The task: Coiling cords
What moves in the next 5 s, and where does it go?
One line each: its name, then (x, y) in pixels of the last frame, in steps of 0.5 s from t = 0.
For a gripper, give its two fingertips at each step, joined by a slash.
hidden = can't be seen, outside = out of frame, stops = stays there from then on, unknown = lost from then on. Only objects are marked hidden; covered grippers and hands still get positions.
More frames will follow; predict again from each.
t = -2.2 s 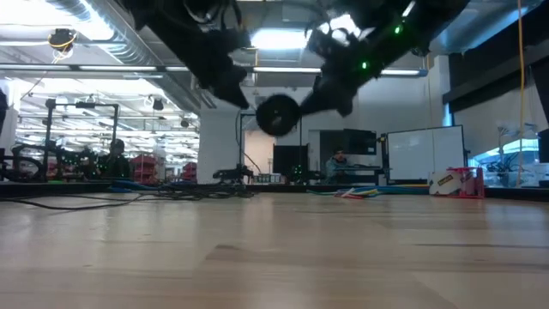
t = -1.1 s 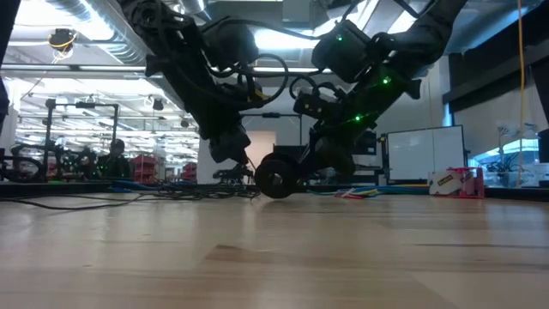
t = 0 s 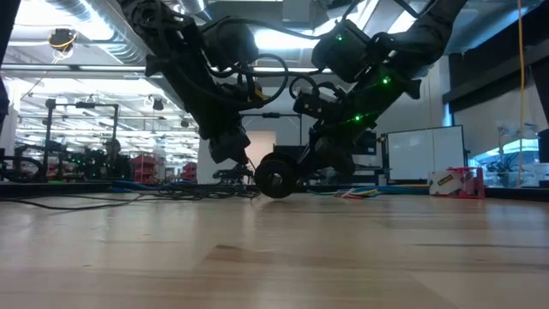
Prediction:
black cable spool: (277, 175) (277, 175) (277, 175) (277, 175) (277, 175) (277, 175) (277, 175) (277, 175) (277, 175) (280, 158) (276, 94)
robot's left gripper: (245, 161)/(245, 161) (245, 161)/(245, 161) (245, 161)/(245, 161) (245, 161)/(245, 161) (245, 161)/(245, 161) (245, 161)/(245, 161) (245, 161)/(245, 161) (245, 161)/(245, 161) (245, 161)/(245, 161) (248, 154)/(249, 154) (255, 81)/(255, 81)
robot's right gripper: (295, 174)/(295, 174) (295, 174)/(295, 174) (295, 174)/(295, 174) (295, 174)/(295, 174) (295, 174)/(295, 173) (295, 174)/(295, 173) (295, 174)/(295, 173) (295, 174)/(295, 173) (295, 173)/(295, 173) (296, 159)/(297, 159) (294, 99)/(295, 99)

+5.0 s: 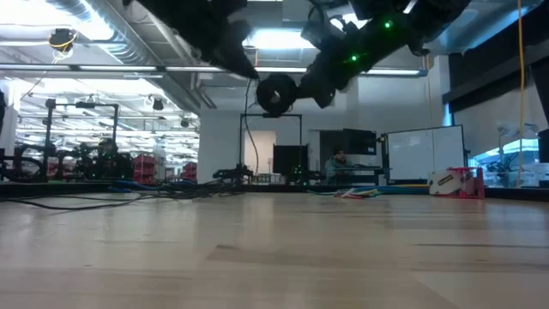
black cable spool: (276, 94) (275, 75) (279, 77) (280, 78) (281, 82) stops
robot's left gripper: (255, 81)/(255, 81) (250, 74)/(251, 74) (229, 91)/(235, 94) (247, 96)/(251, 96) (251, 105)/(256, 106) stops
robot's right gripper: (294, 99)/(295, 99) (292, 78)/(292, 78) (295, 79)/(295, 79) (295, 79)/(296, 79) (297, 83)/(297, 83) stops

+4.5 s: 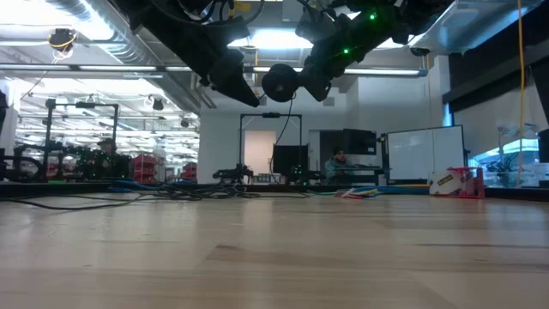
black cable spool: (280, 82) (280, 83) (290, 98) (313, 136) (336, 174) (346, 189) stops
robot's left gripper: (252, 104)/(256, 105) (252, 104)/(256, 105) (252, 103)/(256, 105) (252, 104)/(256, 106) (253, 94)/(256, 96) (226, 53)/(226, 50) (193, 78)/(192, 73) (174, 87)/(173, 81) (162, 96)/(162, 90) (154, 91)/(153, 86) (154, 92)/(153, 87)
robot's right gripper: (296, 84)/(297, 84) (297, 85)/(297, 84) (297, 85)/(297, 84) (295, 95)/(296, 93) (307, 76)/(312, 63) (362, 26)/(360, 31) (383, 50)/(383, 51) (402, 82)/(402, 82) (418, 86)/(418, 87) (418, 94)/(418, 94) (419, 96)/(419, 97)

